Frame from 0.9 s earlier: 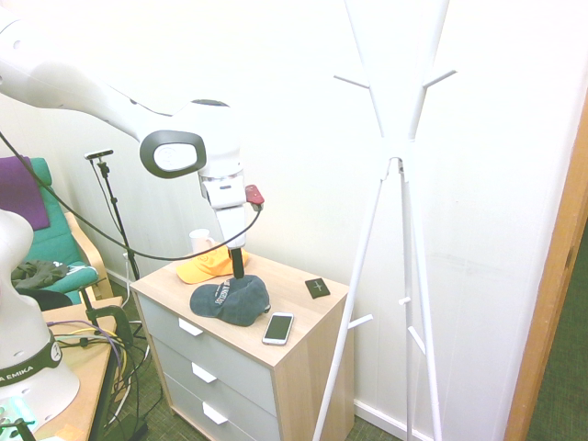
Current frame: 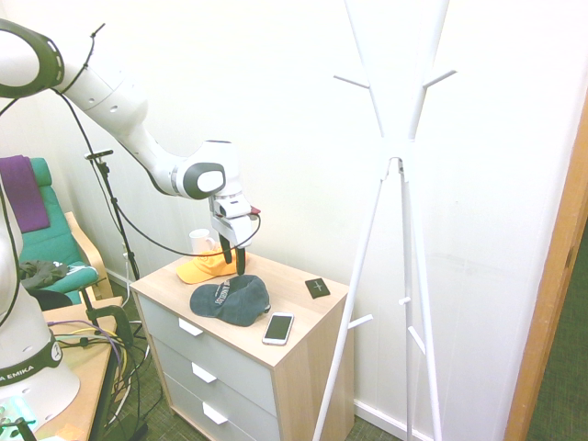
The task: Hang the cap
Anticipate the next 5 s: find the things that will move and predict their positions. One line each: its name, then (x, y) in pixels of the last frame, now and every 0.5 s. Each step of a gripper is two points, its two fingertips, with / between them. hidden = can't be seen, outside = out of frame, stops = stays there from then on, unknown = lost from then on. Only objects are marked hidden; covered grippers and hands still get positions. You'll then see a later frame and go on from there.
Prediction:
dark blue baseball cap: (231, 300) (231, 300) (230, 300) (229, 300) (233, 285) (252, 241) (272, 192) (302, 105) (336, 97) (335, 127) (335, 134)
gripper: (240, 272)/(228, 262) (244, 289)/(229, 281) (248, 295)/(232, 287) (243, 294)/(232, 289) (238, 292)/(233, 289) (239, 254)/(239, 254) (271, 158)/(271, 159) (295, 38)/(295, 39) (321, 38)/(321, 39) (315, 80)/(315, 81) (316, 75)/(314, 84)

